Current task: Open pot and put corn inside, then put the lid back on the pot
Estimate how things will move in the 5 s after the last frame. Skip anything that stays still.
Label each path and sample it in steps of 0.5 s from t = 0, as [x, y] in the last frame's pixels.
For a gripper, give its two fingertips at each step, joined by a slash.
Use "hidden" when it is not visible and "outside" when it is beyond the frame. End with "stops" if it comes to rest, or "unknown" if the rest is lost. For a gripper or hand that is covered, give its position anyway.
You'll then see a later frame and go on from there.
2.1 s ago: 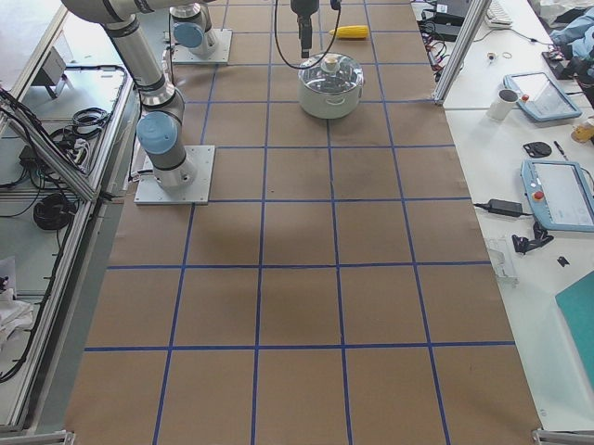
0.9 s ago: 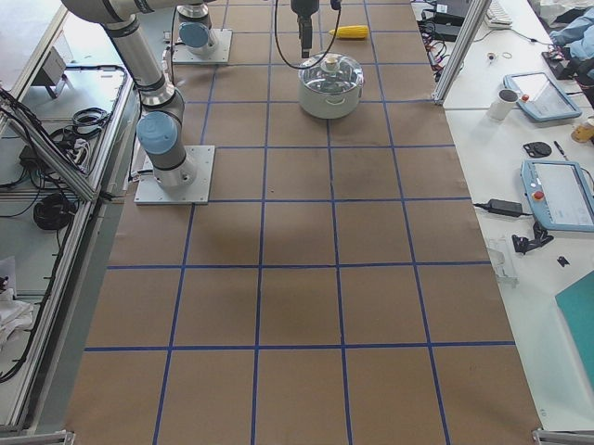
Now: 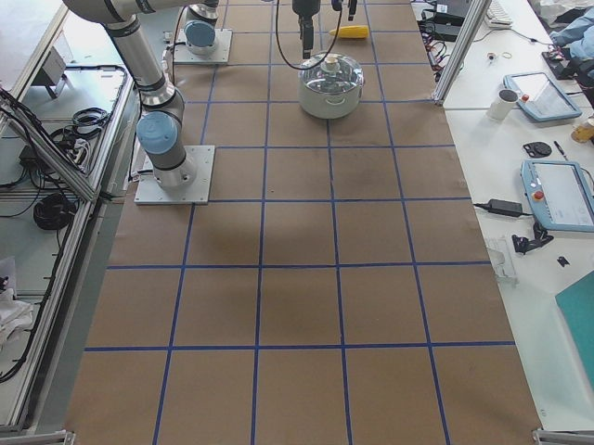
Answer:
yellow corn cob: [349, 32] [349, 32] [349, 30] [350, 25] [351, 19] [352, 15] [352, 11] [351, 12] [339, 35] [333, 52] [332, 63]
glass pot lid: [330, 72] [330, 72] [330, 72] [330, 72] [330, 72] [330, 67] [330, 63] [329, 61] [319, 70] [313, 74] [313, 74]
robot's left gripper: [348, 16]/[349, 27] [347, 29]/[347, 40] [347, 35]/[346, 44] [347, 37]/[346, 42] [347, 24]/[347, 30] [346, 13]/[346, 17] [349, 15]/[349, 19] [344, 22]/[345, 26] [333, 43]/[333, 47] [325, 61]/[324, 66] [324, 72]/[324, 77]
robot's right gripper: [305, 44]/[308, 61] [330, 41]/[330, 58] [337, 49]/[336, 64] [334, 58]/[333, 73] [333, 62]/[332, 74] [334, 64]/[334, 72] [335, 55]/[335, 63] [326, 50]/[326, 59] [313, 59]/[315, 69] stops

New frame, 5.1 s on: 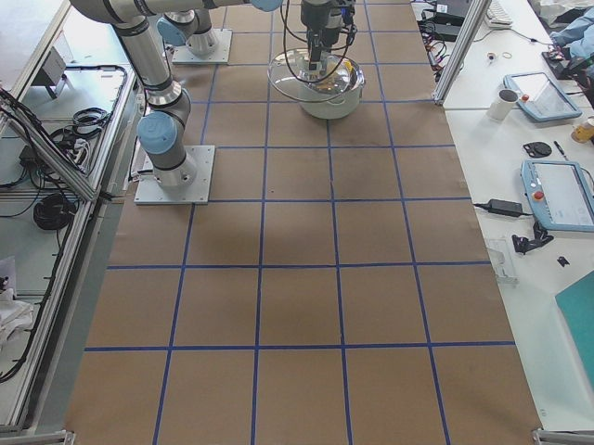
yellow corn cob: [331, 65] [332, 78] [332, 88] stops
glass pot lid: [313, 74] [312, 74] [314, 73] [321, 70] [330, 65] [330, 67] stops
robot's left gripper: [324, 72]/[323, 77] [325, 69]/[323, 79] [324, 61]/[321, 75] [336, 31]/[337, 43] outside/[331, 5] outside stops
robot's right gripper: [312, 60]/[314, 70] [312, 60]/[313, 70] [312, 60]/[313, 70] [319, 59]/[321, 69] [334, 53]/[336, 61] [334, 57]/[335, 65] [331, 61]/[333, 69] stops

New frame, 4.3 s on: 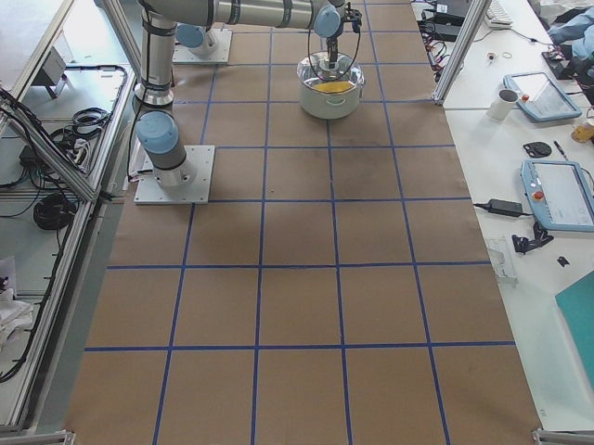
robot's right gripper: [331, 64]/[332, 72] [332, 64]/[333, 72] [333, 63]/[335, 71] [334, 64]/[335, 71] [333, 65]/[335, 73] [333, 66]/[334, 74] [332, 64]/[334, 75] [332, 46]/[334, 61] [316, 40]/[317, 57] [313, 42]/[313, 58] [312, 42]/[313, 59]

